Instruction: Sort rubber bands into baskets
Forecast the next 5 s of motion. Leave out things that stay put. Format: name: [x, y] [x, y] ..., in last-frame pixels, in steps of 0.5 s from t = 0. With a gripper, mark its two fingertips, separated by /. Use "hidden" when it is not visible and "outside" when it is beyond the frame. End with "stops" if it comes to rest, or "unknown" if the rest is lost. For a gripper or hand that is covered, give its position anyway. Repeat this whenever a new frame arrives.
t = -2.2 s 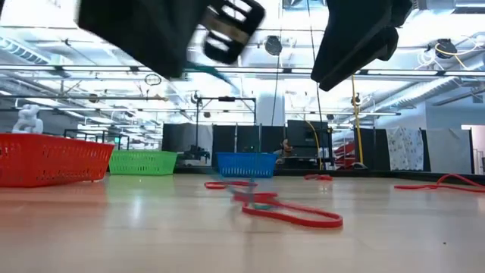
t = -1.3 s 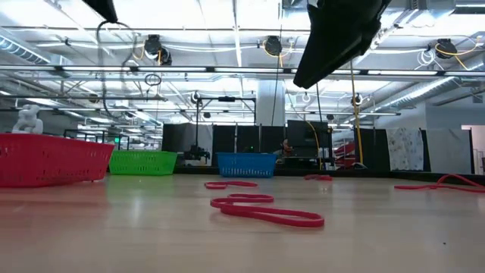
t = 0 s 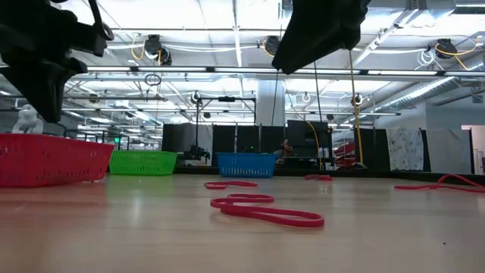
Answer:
green rubber band: hidden hidden hidden hidden hidden hidden [9, 15] [35, 63] [52, 106] [50, 124] hidden
robot's left gripper: [54, 122]/[52, 122] [58, 120]/[48, 120] [13, 29]/outside outside outside outside outside [76, 38]/[76, 38] [59, 104]/[59, 104] [56, 111]/[54, 111] [54, 112]/[47, 111]
robot's right gripper: [276, 67]/[284, 72] [271, 63]/[280, 69] [271, 63]/[280, 69] [269, 67]/[278, 73] [267, 71]/[277, 77] stops

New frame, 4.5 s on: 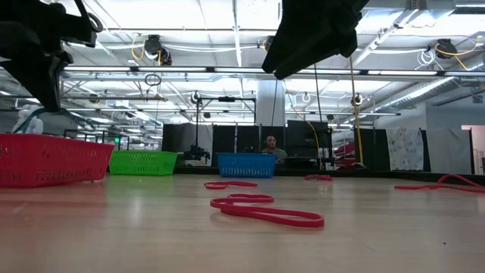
green rubber band: hidden hidden hidden hidden hidden hidden [310, 155] [285, 136] [243, 104] [222, 92] [227, 101]
robot's left gripper: [56, 111]/[54, 111] [54, 112]/[47, 111] [84, 104]/[75, 103] [166, 67]/[160, 65] [179, 96]/[173, 94] [192, 82]/[187, 80] [193, 84]/[188, 81] [199, 57]/[193, 51] [205, 46]/[201, 38] [223, 76]/[219, 65] [227, 81]/[224, 71]
robot's right gripper: [267, 71]/[277, 76] [269, 73]/[279, 79] [305, 80]/[312, 86] [333, 128]/[341, 126] [309, 165]/[319, 165] [309, 181]/[318, 181] [307, 164]/[307, 164] [283, 89]/[283, 89] [246, 47]/[246, 47] [229, 57]/[229, 57] [230, 61]/[230, 61]

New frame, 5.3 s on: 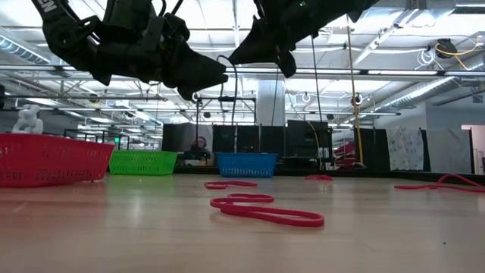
green rubber band: [227, 101] [227, 102] [167, 104] [106, 106] [66, 123] [50, 132] hidden hidden hidden hidden hidden
robot's left gripper: [228, 78]/[225, 69] [227, 74]/[226, 73] [219, 82]/[219, 82] [118, 65]/[118, 65] [78, 98]/[78, 98] [58, 122]/[57, 119] [77, 118]/[70, 111] [184, 45]/[177, 39] [197, 86]/[189, 82] stops
robot's right gripper: [230, 61]/[230, 61] [231, 61]/[231, 61] [237, 71]/[240, 75] [265, 91]/[269, 98] [270, 84]/[273, 91] [290, 83]/[291, 92] [340, 81]/[341, 97] [478, 95]/outside outside outside outside

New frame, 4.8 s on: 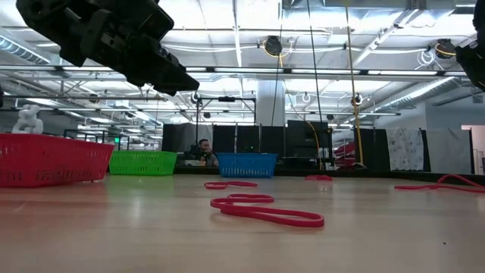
green rubber band: hidden hidden hidden hidden [424, 118] [322, 103] [277, 98] [276, 98] [268, 107] [253, 122] [146, 118]
robot's left gripper: [197, 86]/[189, 82] [196, 89]/[188, 84] [193, 92]/[186, 88] [192, 91]/[183, 86] [220, 39]/[211, 32] [267, 53]/[257, 42] [293, 69]/[287, 51] [290, 80]/[288, 71] [289, 75]/[289, 74] [275, 75]/[275, 75] [131, 72]/[131, 72]
robot's right gripper: outside outside outside outside [412, 63]/[412, 63] [288, 42]/[288, 42] [271, 47]/[271, 47] [271, 47]/[271, 47] [270, 47]/[270, 47] [280, 51]/[282, 54] [280, 50]/[285, 56]

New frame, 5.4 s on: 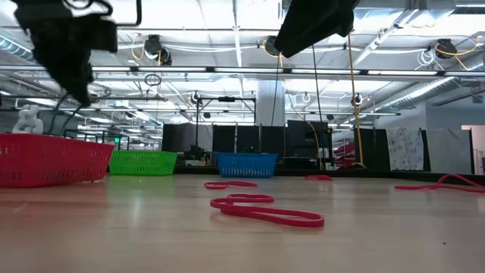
red rubber band: [230, 184] [230, 184] [230, 184] [230, 184] [230, 184] [230, 184] [207, 165] [179, 116] [150, 140] hidden hidden
robot's left gripper: [86, 106]/[86, 106] [57, 133]/[53, 129] [97, 109]/[89, 100] [226, 114]/[220, 113] [242, 178]/[238, 181] [226, 197]/[223, 198] [208, 157]/[208, 157] [179, 98]/[179, 98] [156, 126]/[156, 126] [146, 154]/[146, 156] [146, 147]/[148, 152]
robot's right gripper: [278, 49]/[284, 56] [279, 48]/[285, 55] [279, 49]/[285, 55] [279, 49]/[286, 55] [289, 68]/[294, 71] [290, 71]/[296, 74] [291, 72]/[296, 75] stops

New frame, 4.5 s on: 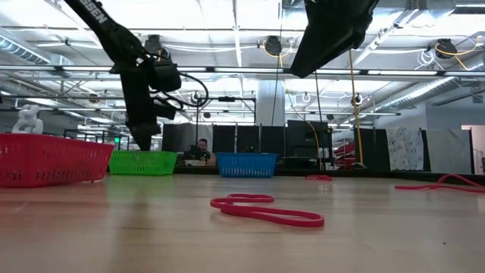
red rubber band: [318, 177] [318, 177] [318, 177] [318, 177] [309, 162] [294, 135] [279, 109] [271, 97] [268, 94] [274, 93] [268, 93]
robot's left gripper: [146, 154]/[146, 156] [146, 147]/[148, 152] [180, 144]/[179, 140] [184, 92]/[179, 87] [195, 71]/[191, 67] [207, 78]/[201, 73] [236, 76]/[230, 72] [262, 59]/[255, 55] [264, 60]/[254, 52] [276, 66]/[266, 57] [270, 68]/[270, 68]
robot's right gripper: [294, 74]/[299, 76] [294, 74]/[299, 76] [305, 106]/[310, 105] [308, 165]/[313, 163] [322, 181]/[328, 179] [318, 174]/[319, 174] [275, 86]/[275, 86] [266, 52]/[266, 52] [271, 48]/[271, 48] stops

